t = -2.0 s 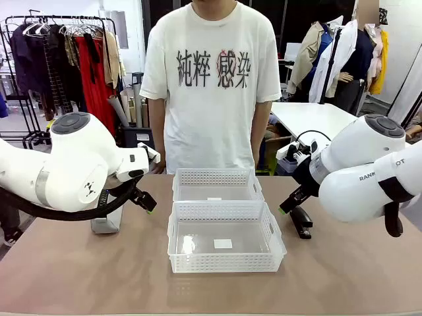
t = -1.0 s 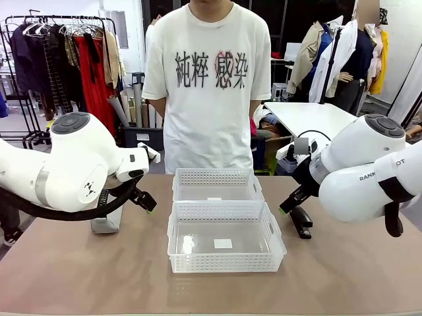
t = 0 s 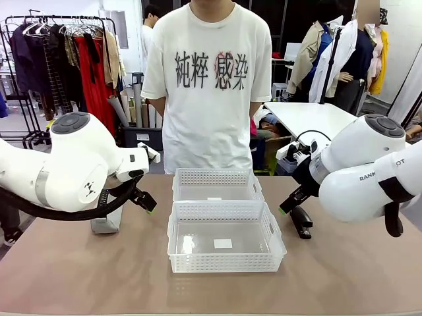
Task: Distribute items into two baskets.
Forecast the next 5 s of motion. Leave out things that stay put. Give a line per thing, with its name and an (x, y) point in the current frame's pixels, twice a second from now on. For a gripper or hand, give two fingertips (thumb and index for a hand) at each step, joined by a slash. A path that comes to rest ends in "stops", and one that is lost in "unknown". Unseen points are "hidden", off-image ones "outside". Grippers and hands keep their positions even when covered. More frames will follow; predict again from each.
hand on the left: outside outside outside outside (159, 172)/(153, 178) (163, 172)/(158, 179) (168, 173)/(163, 179) (171, 173)/(165, 180) stops
hand on the right: outside outside outside outside (262, 174)/(266, 181) (257, 174)/(262, 181) (253, 174)/(257, 180) stops
robot's left gripper: (151, 211)/(129, 198) (164, 206)/(142, 193) (167, 198)/(147, 185) (170, 200)/(149, 187) (170, 202)/(150, 189) (168, 192)/(150, 184) (178, 149)/(163, 162) (178, 146)/(164, 161) (173, 128)/(161, 149) (166, 84)/(160, 115) (154, 69)/(152, 103)
robot's right gripper: (300, 197)/(281, 211) (303, 191)/(284, 206) (299, 189)/(277, 205) (303, 188)/(281, 204) (300, 189)/(278, 204) (286, 177)/(263, 181) (292, 157)/(274, 144) (293, 158)/(275, 145) (284, 137)/(272, 113) (286, 98)/(284, 63) (296, 94)/(297, 60)

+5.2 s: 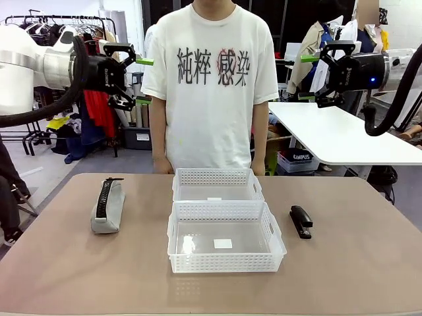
hand on the left: (172, 172)/(167, 180) (172, 172)/(167, 180) (172, 172)/(168, 179) (168, 169)/(162, 176) (140, 159)/(119, 169) (137, 158)/(117, 171) (141, 160)/(123, 175) (143, 160)/(126, 175) (145, 159)/(129, 176) (148, 159)/(131, 176) (151, 159)/(135, 176)
robot's left gripper: (154, 66)/(153, 100) (153, 58)/(152, 92) (154, 58)/(153, 93) (154, 58)/(153, 93) (154, 58)/(153, 93) (154, 58)/(153, 93) (154, 58)/(153, 93) (154, 62)/(152, 96) (126, 100)/(106, 116) (116, 123)/(91, 124) (117, 120)/(92, 122)
robot's right gripper: (298, 95)/(300, 60) (302, 89)/(305, 53) stops

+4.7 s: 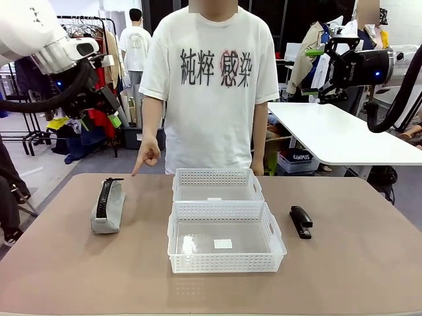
gray zippered pencil case: (108, 206) (108, 206) (108, 206) (108, 206) (108, 206) (108, 206) (107, 207) (106, 206) (102, 190) (102, 163) (103, 131)
hand on the left: (149, 159)/(133, 176) (152, 159)/(136, 176) (152, 159)/(137, 176) (153, 159)/(138, 177) (153, 160)/(138, 178) (154, 160)/(140, 178) (155, 160)/(141, 178) (154, 159)/(140, 177) (155, 157)/(142, 173) (165, 168)/(160, 174) (169, 172)/(164, 178)
robot's left gripper: (117, 126)/(92, 128) (112, 125)/(87, 125) (109, 166)/(80, 164) (115, 185)/(85, 186) (115, 186)/(85, 187) (118, 199)/(89, 201) (109, 199)/(91, 200) (104, 198)/(100, 198) (101, 184)/(97, 184) (101, 153)/(98, 153) (105, 120)/(101, 119)

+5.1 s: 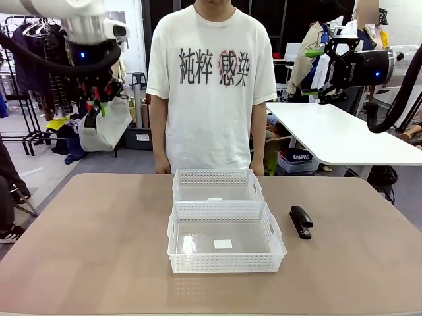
gray zippered pencil case: (104, 124) (103, 112) (103, 110) (103, 111) (104, 111) (104, 111) (110, 110) (123, 110) (151, 116) (179, 126) (193, 137)
hand on the left: (169, 172)/(164, 178) (169, 172)/(165, 178) (179, 169)/(175, 180) (191, 165)/(188, 182) (198, 167)/(193, 190) (198, 163)/(195, 185) (197, 164)/(194, 185) (196, 166)/(194, 187) (195, 167)/(192, 189) (194, 161)/(187, 172) (184, 160)/(177, 165)
hand on the right: (251, 172)/(255, 179) (252, 173)/(256, 180) (252, 172)/(255, 179) (251, 172)/(254, 178) (251, 171)/(255, 177) (250, 171)/(253, 177) (252, 172)/(255, 178) (253, 172)/(255, 179) (251, 172)/(254, 178) (243, 156)/(245, 166) (244, 140)/(249, 142)
robot's left gripper: (105, 113)/(101, 112) (104, 96)/(100, 96) (104, 99)/(100, 99) (104, 99)/(100, 99) (104, 99)/(100, 99) (104, 99)/(100, 99) (105, 99)/(101, 99) (117, 98)/(113, 97) (150, 105)/(148, 103) (177, 116)/(175, 114) (194, 129)/(193, 128)

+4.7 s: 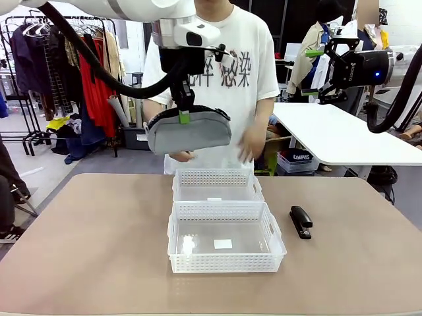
gray zippered pencil case: (189, 130) (195, 141) (200, 150) stops
hand on the left: (193, 156)/(185, 160) (177, 163)/(172, 168) (165, 169)/(162, 174) stops
hand on the right: (239, 145)/(239, 159) (247, 137)/(256, 130) (252, 128)/(268, 105) (247, 126)/(265, 104) (248, 125)/(266, 103) (250, 124)/(269, 102) (251, 110)/(271, 84) (247, 151)/(253, 159) (245, 164)/(247, 182) (244, 161)/(246, 179) (243, 160)/(245, 178)
robot's left gripper: (185, 121)/(184, 119) (196, 135)/(195, 134) (197, 141)/(196, 139) stops

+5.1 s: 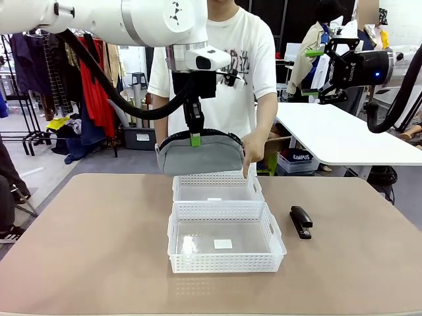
gray zippered pencil case: (200, 153) (210, 183) (212, 198) (215, 214) (220, 222) (227, 226) (226, 230) (223, 233) stops
hand on the right: (243, 160)/(245, 178) (237, 157)/(243, 177) (239, 159)/(245, 180) (240, 161)/(247, 184) stops
robot's left gripper: (197, 144)/(197, 143) (206, 174)/(205, 172) (213, 197)/(213, 195) (213, 210)/(213, 208) (214, 210)/(213, 208) (228, 214)/(227, 211) (223, 222)/(222, 219) (221, 223)/(220, 221) (221, 227)/(218, 215) (224, 224)/(218, 205) (222, 223)/(218, 204)

